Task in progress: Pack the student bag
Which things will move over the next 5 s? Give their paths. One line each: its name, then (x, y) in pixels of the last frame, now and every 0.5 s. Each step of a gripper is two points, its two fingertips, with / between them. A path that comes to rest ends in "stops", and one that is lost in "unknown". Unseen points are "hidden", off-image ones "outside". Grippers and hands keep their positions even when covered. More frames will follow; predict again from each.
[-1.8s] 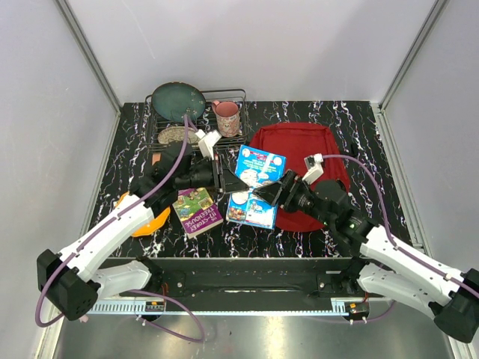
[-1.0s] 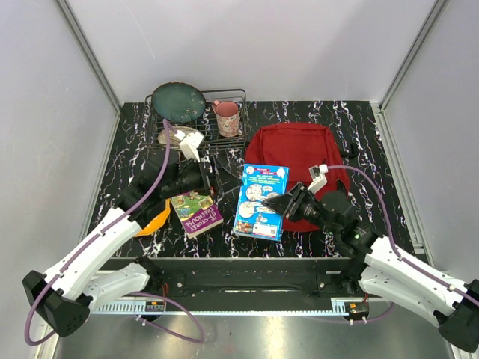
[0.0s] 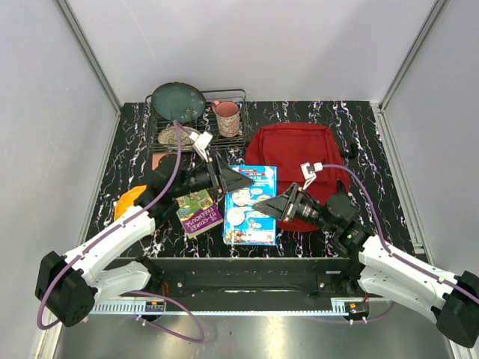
blue book: (251, 205) (246, 196) (241, 188) (237, 179) (243, 179) (292, 177) (382, 191) (397, 195) (389, 199) (377, 206) (362, 211)
robot's left gripper: (247, 180)/(254, 181) (243, 178)/(246, 177) (219, 160)/(222, 157) (220, 161)/(222, 158) (227, 162)/(228, 159) (228, 164)/(243, 155) (288, 177)/(306, 192) (305, 195)/(320, 214) (310, 198)/(323, 214) (311, 195)/(311, 195) (309, 156)/(309, 156)
robot's right gripper: (254, 205)/(255, 205) (258, 198)/(266, 201) (265, 201)/(275, 209) (252, 192)/(261, 200) (251, 191)/(254, 195) (292, 189)/(294, 192) (378, 202)/(379, 207) (394, 204)/(393, 209) (384, 209)/(385, 214) (378, 215)/(379, 219) (363, 222)/(365, 225)

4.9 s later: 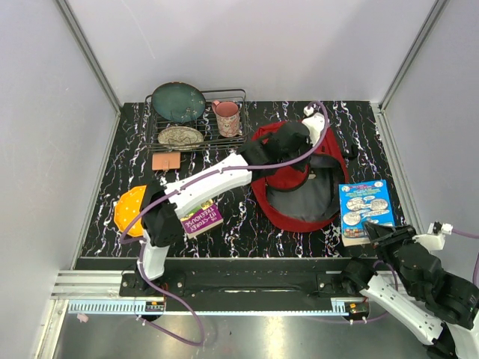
blue book: (367, 212) (330, 207) (322, 208) (302, 201) (295, 191) (299, 189) (303, 184) (304, 175) hidden (296, 171) hidden
red backpack: (299, 177) (296, 178) (292, 186) (291, 187) (290, 186) (290, 186) (289, 190) (288, 194) stops
robot's left gripper: (309, 158)/(309, 158) (305, 152)/(305, 152) (300, 151)/(300, 151) (302, 158)/(302, 158) (302, 163)/(302, 163) (300, 161)/(300, 161) (303, 165)/(303, 165) (303, 170)/(303, 170) (301, 167)/(301, 167) (290, 163)/(290, 163) (290, 163)/(290, 163)
robot's right gripper: (365, 223)/(367, 226) (331, 219)/(334, 222) (325, 218)/(327, 221) (299, 212)/(301, 216) (296, 197)/(297, 201) (299, 197)/(299, 201) (301, 199)/(302, 202) (295, 183)/(295, 187) (283, 173)/(284, 178) (285, 180)/(290, 195) (289, 194)/(289, 194)

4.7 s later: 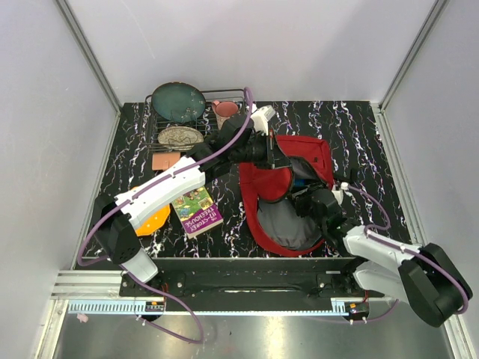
purple and green book: (196, 207) (196, 207) (196, 207) (196, 207) (196, 207) (196, 207) (196, 207) (197, 205) (196, 204) (196, 202) (206, 177)
robot's left gripper: (290, 163)/(290, 163) (291, 163)/(291, 163) (281, 163)/(291, 164) (218, 164)/(243, 164) (176, 210)/(200, 199) (175, 223)/(197, 211) (181, 225)/(201, 212) (186, 224)/(203, 213) (192, 215)/(203, 207) (195, 212)/(198, 209) (204, 192)/(207, 190)
robot's right gripper: (287, 187)/(289, 195) (286, 188)/(286, 188) (287, 189)/(292, 201) (301, 205)/(311, 211) (247, 199)/(261, 200) (216, 208)/(230, 209) (209, 203)/(221, 206) (211, 205)/(222, 208) (211, 205)/(220, 208) (208, 207)/(222, 210) (216, 191)/(229, 196)

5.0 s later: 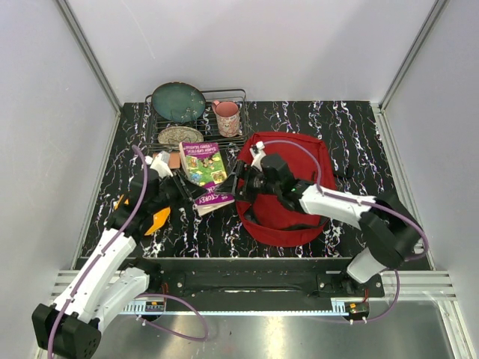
purple and green book: (206, 177) (235, 171) (248, 169) (260, 175) (269, 181) (257, 189) (252, 189) (237, 180) (235, 177) (251, 180) (296, 183)
robot's left gripper: (203, 192)/(206, 190) (228, 190)/(230, 190) (238, 188)/(240, 188) (244, 190)/(249, 190) (228, 174)/(243, 174) (249, 168)/(258, 166) (251, 166)/(253, 166) (219, 160)/(221, 157) (218, 159)/(220, 156) (225, 163)/(227, 160) (230, 164)/(246, 163)
robot's right gripper: (216, 191)/(229, 196) (227, 192)/(237, 195) (243, 191)/(246, 192) (252, 195)/(255, 196) (263, 202)/(266, 203) (254, 212)/(256, 212) (254, 206)/(263, 207) (268, 200)/(276, 207) (255, 195)/(261, 202) (250, 195)/(251, 197) (311, 194)/(313, 197)

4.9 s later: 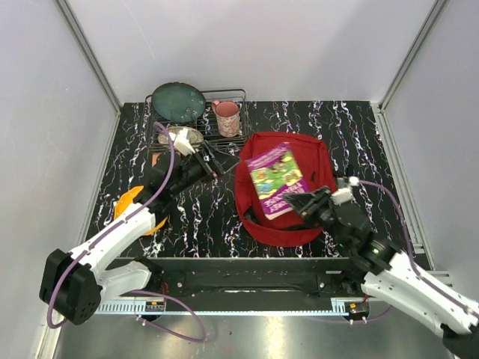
purple and green book: (278, 180) (344, 191) (381, 201) (370, 207) (365, 210) (354, 210) (341, 209) (324, 204) (308, 200) (298, 190) hidden
robot's left gripper: (226, 165)/(240, 159) (271, 202)/(286, 220) (283, 209)/(297, 232) (286, 215)/(291, 222) (291, 204)/(291, 204) (294, 181)/(294, 181) (289, 155)/(289, 155) (294, 162)/(294, 162) (292, 169)/(292, 169) (293, 172)/(293, 172) (291, 173)/(291, 173)
robot's right gripper: (285, 195)/(286, 198) (366, 206)/(369, 211) (379, 214)/(380, 219) (366, 219)/(368, 224) (363, 223)/(365, 228) (355, 224)/(357, 229) (341, 224)/(343, 227) (302, 235)/(305, 238) (303, 213)/(305, 217) (300, 202)/(300, 206) (290, 183)/(290, 188)

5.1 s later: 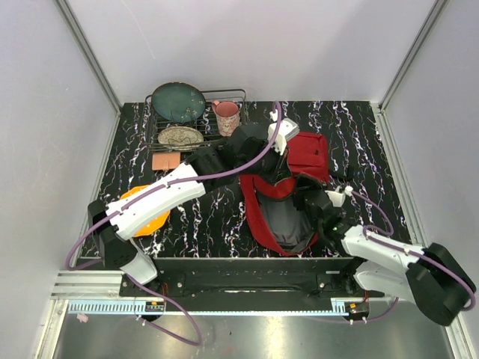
robot's left gripper: (291, 175)/(291, 175) (288, 177)/(288, 177) (284, 173)/(284, 173) (285, 176)/(285, 176) (282, 179)/(282, 179) (252, 190)/(271, 204) (235, 183)/(257, 187) (248, 179)/(265, 179) (260, 176)/(262, 176) (251, 179)/(251, 179) (249, 196)/(249, 196)
robot's right gripper: (291, 178)/(291, 182) (286, 169)/(288, 181) (287, 177)/(292, 195) (286, 177)/(290, 186) (294, 191)/(301, 202) (327, 206)/(335, 221) (310, 202)/(322, 216) (310, 220)/(324, 235) (310, 229)/(322, 242) (320, 210)/(320, 210) (319, 187)/(319, 187)

